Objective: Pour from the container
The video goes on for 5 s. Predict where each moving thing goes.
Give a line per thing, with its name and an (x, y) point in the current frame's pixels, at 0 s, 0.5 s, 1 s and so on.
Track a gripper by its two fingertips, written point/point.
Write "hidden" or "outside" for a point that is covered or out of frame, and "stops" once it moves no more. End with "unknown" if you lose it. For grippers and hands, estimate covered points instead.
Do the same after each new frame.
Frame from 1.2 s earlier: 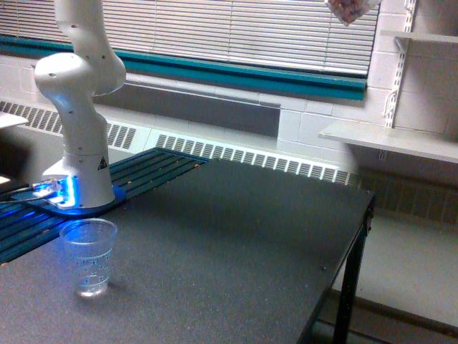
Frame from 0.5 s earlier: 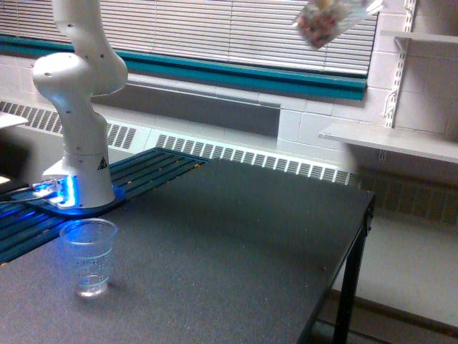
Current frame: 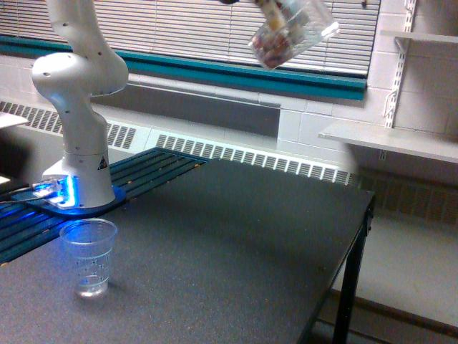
clear plastic pouring cup: (292, 34) (245, 73) (202, 115) (171, 139) (145, 153) (133, 157) (120, 162) (126, 158) (124, 161) (101, 172) (96, 169)
red and white candies: (273, 48) (224, 90) (182, 129) (150, 149) (125, 159) (116, 161) (108, 164) (117, 159) (115, 162) (93, 173) (88, 171)
gripper: (290, 38)/(292, 40) (239, 83)/(241, 84) (197, 126)/(200, 126) (167, 144)/(170, 145) (136, 159)/(140, 160) (120, 159)/(124, 160) (113, 162)/(117, 163) (120, 158)/(123, 160) (128, 158)/(131, 159) (93, 171)/(97, 172) (85, 172)/(89, 174)

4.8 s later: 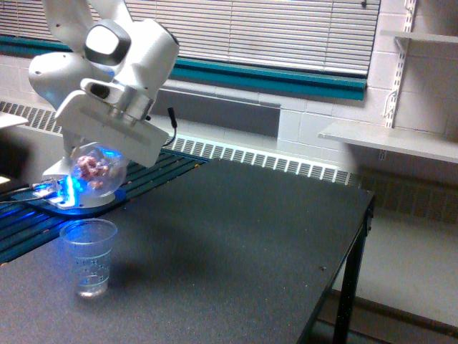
clear plastic pouring cup: (98, 168) (93, 170) (89, 176) (95, 180) (95, 187) (96, 190) (93, 183) (90, 187) (89, 191) (87, 191) (85, 186)
red and white candies: (90, 170) (86, 171) (84, 176) (89, 178) (92, 184) (92, 186) (89, 178) (88, 183) (88, 186) (87, 191) (87, 202)
gripper: (97, 167)/(100, 169) (83, 168)/(87, 170) (87, 173)/(91, 175) (92, 176)/(96, 178) (94, 183)/(98, 185) (94, 185)/(98, 187) (91, 177)/(95, 179) (89, 181)/(93, 183) (89, 184)/(92, 186) (86, 185)/(90, 187) (85, 177)/(88, 179)

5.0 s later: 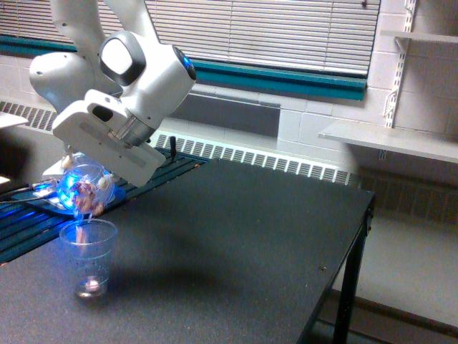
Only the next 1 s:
red and white candies: (87, 202) (88, 282) (88, 284)

